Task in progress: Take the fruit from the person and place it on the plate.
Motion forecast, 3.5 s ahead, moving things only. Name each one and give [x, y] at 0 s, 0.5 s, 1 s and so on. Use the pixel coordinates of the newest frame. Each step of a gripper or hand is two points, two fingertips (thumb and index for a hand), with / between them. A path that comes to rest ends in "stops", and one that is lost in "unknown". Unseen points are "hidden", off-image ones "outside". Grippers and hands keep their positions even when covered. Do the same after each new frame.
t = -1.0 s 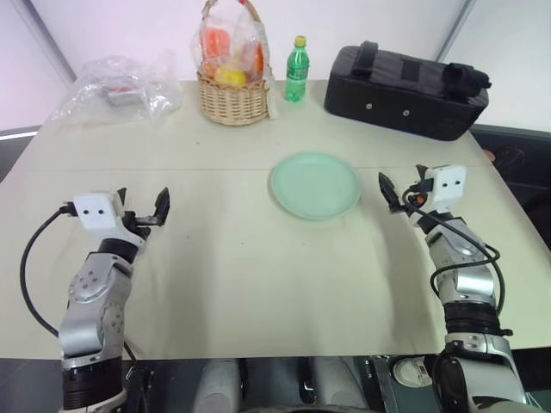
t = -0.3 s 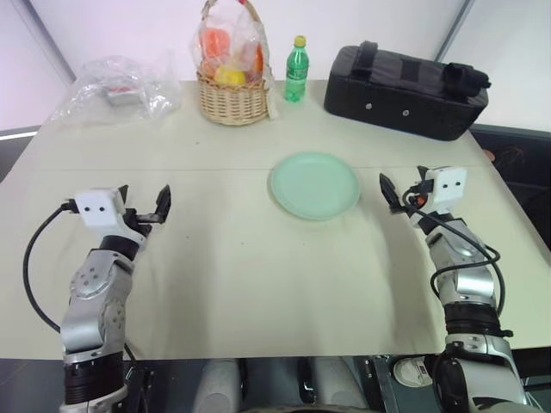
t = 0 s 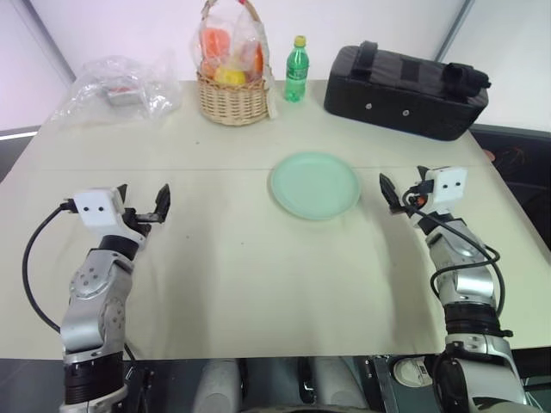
yellow banana: hidden [540, 116] [384, 72] [388, 72] [391, 72] [392, 72] [324, 139] [301, 160]
left gripper: [127, 184]/[167, 183] [125, 185]/[165, 184] [122, 186]/[163, 185] [149, 169]/[185, 180] [184, 148]/[214, 173] [182, 164]/[214, 185] [177, 167]/[210, 187] [174, 167]/[208, 187]
right gripper: [381, 173]/[418, 166] [379, 173]/[416, 165] [376, 172]/[413, 163] [364, 148]/[401, 137] [349, 119]/[387, 106] [350, 96]/[387, 89] [308, 167]/[332, 153] [300, 193]/[315, 175]
person's hand: outside outside [416, 26]/[418, 40] [419, 24]/[422, 40] [424, 24]/[426, 40] [421, 24]/[424, 41] [469, 102]/[468, 113] [526, 160]/[527, 177]

